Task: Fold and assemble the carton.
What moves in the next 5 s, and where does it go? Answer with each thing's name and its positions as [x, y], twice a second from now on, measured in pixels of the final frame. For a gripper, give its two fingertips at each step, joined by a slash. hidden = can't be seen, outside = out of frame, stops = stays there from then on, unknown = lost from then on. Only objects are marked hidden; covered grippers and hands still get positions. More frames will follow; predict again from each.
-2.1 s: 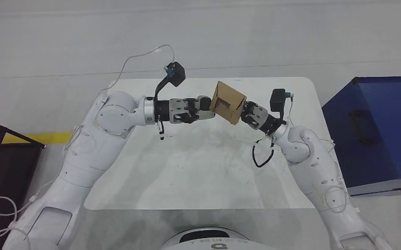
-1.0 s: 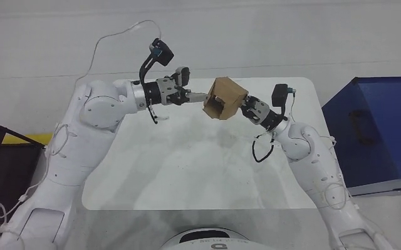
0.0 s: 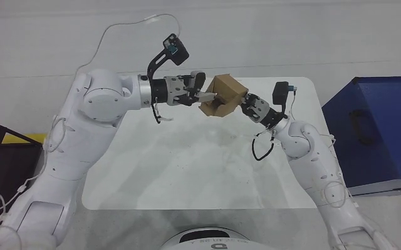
robot's left gripper: [203, 78]/[216, 100] [205, 80]/[225, 112] [205, 78]/[228, 107] [204, 74]/[227, 105] [180, 86]/[199, 119] [191, 82]/[211, 110] [195, 79]/[217, 104] [199, 77]/[221, 99] [197, 77]/[223, 98] [195, 78]/[224, 102] [198, 80]/[226, 105]

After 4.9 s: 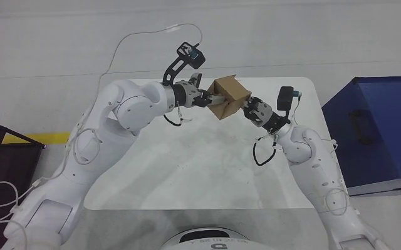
small brown cardboard carton: [228, 97] [229, 96] [237, 95] [255, 108] [232, 118] [235, 112] [235, 112] [236, 112] [236, 111] [226, 117] [219, 141]
robot's left gripper: [198, 79]/[225, 101] [181, 84]/[203, 113] [154, 92]/[169, 112] stops
robot's right gripper: [234, 94]/[234, 94] [235, 93]/[235, 93] [250, 81]/[251, 81] [263, 106]/[263, 106] [238, 120]/[253, 100] [232, 104]/[268, 85] [237, 105]/[264, 92] [249, 106]/[265, 98] [252, 106]/[253, 105] [249, 130]/[249, 130] [242, 137]/[242, 136]

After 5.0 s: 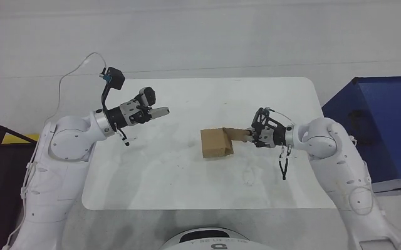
small brown cardboard carton: [219, 141] [244, 141] [224, 179] [223, 176] [230, 158] [236, 143] [242, 129] [242, 129] [242, 129] [244, 126] [256, 126]
robot's right gripper: [242, 137]/[242, 136] [271, 146]/[271, 146] [260, 180]/[260, 180] [267, 153]/[267, 153] [266, 140]/[266, 140] [253, 134]/[253, 134] [264, 107]/[263, 126] [263, 116]/[266, 125] [247, 142]/[252, 150] [242, 117]/[246, 130] [251, 109]/[260, 123]

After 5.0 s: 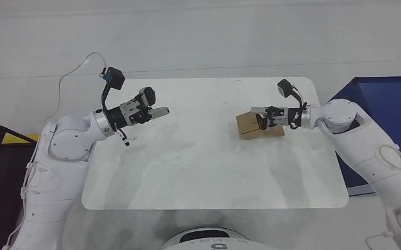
small brown cardboard carton: [256, 126] [253, 129] [248, 127] [246, 126] [244, 125] [243, 124] [241, 124] [245, 117] [253, 114] [250, 120] [247, 120]
robot's right gripper: [251, 109]/[260, 123] [247, 114]/[257, 127] [243, 118]/[249, 125] [245, 113]/[250, 121] [242, 116]/[248, 123] [238, 118]/[244, 124] [237, 122]/[237, 122] [232, 117]/[232, 117] [247, 126]/[247, 126] [245, 145]/[250, 129] [246, 137]/[260, 111]

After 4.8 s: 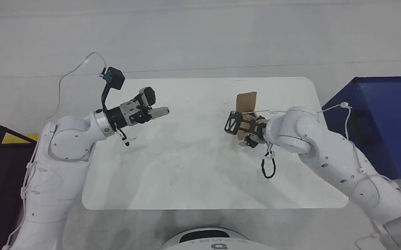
small brown cardboard carton: [247, 120] [247, 119] [247, 119] [245, 120] [241, 121] [241, 120] [240, 120] [228, 129] stops
robot's left gripper: [154, 92]/[169, 112] [154, 92]/[169, 112] [154, 92]/[169, 112] [154, 92]/[169, 112] [154, 92]/[169, 112] [154, 92]/[169, 112] [154, 92]/[169, 112] [153, 92]/[169, 111] [166, 79]/[193, 99] [197, 90]/[220, 110] [206, 102]/[226, 125]
robot's right gripper: [240, 148]/[251, 117] [248, 134]/[266, 107] [261, 111]/[275, 107] [254, 114]/[263, 112] [249, 113]/[260, 111] [247, 120]/[257, 118] [246, 120]/[247, 119] [230, 133]/[247, 115] [241, 141]/[253, 118] [238, 144]/[250, 121] [238, 146]/[247, 122]

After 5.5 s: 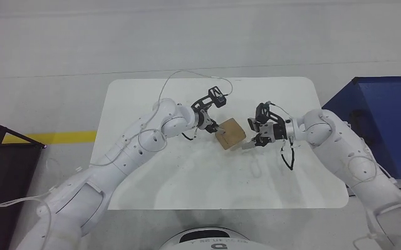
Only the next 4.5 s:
robot's left gripper: [207, 106]/[225, 133] [208, 107]/[225, 135] [208, 107]/[225, 135] [208, 107]/[225, 135] [209, 107]/[226, 135] [208, 109]/[225, 132] [211, 118]/[226, 133] [213, 119]/[227, 129] [216, 120]/[230, 130] [217, 122]/[231, 133]
robot's right gripper: [242, 149]/[246, 124] [243, 147]/[248, 122] [238, 141]/[250, 115] [237, 140]/[248, 115] [241, 140]/[253, 112] [244, 134]/[258, 112] [240, 131]/[253, 112] [243, 133]/[257, 112] [239, 133]/[251, 112] [235, 134]/[246, 113]

